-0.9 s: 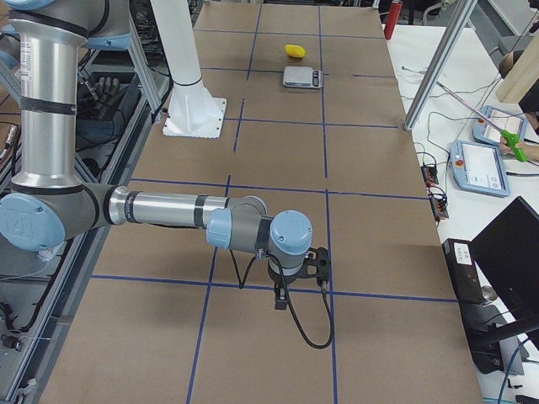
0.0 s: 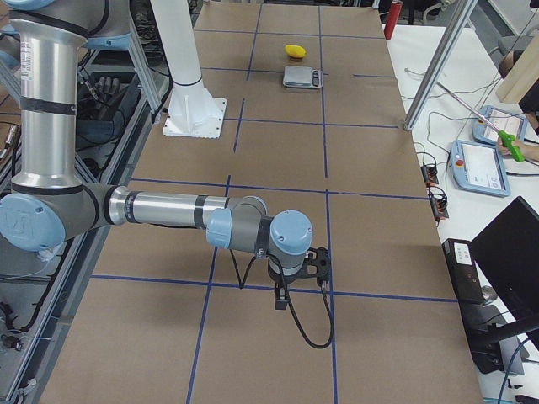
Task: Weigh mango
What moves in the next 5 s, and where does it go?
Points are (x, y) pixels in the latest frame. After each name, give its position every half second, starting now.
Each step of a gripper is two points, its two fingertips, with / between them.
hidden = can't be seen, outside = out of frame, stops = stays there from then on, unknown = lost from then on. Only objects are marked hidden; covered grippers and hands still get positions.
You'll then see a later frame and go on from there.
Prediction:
yellow mango: (295, 51) (295, 51) (295, 51) (295, 50) (299, 38) (303, 26) (310, 9) (309, 19) (303, 40) (304, 51) (305, 63)
right gripper: outside outside (300, 36)/(300, 30) (294, 51)/(295, 45) (298, 41)/(299, 35) (302, 31)/(302, 24) (310, 15)/(310, 9) (310, 24)/(310, 18) (304, 45)/(304, 38) (305, 55)/(305, 49) (305, 66)/(305, 59)

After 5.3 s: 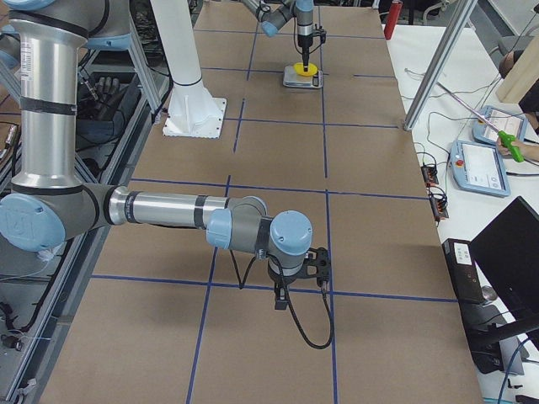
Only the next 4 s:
right gripper: (306, 72)/(306, 65) (308, 47)/(308, 40) (309, 29)/(309, 23) outside outside outside outside outside outside

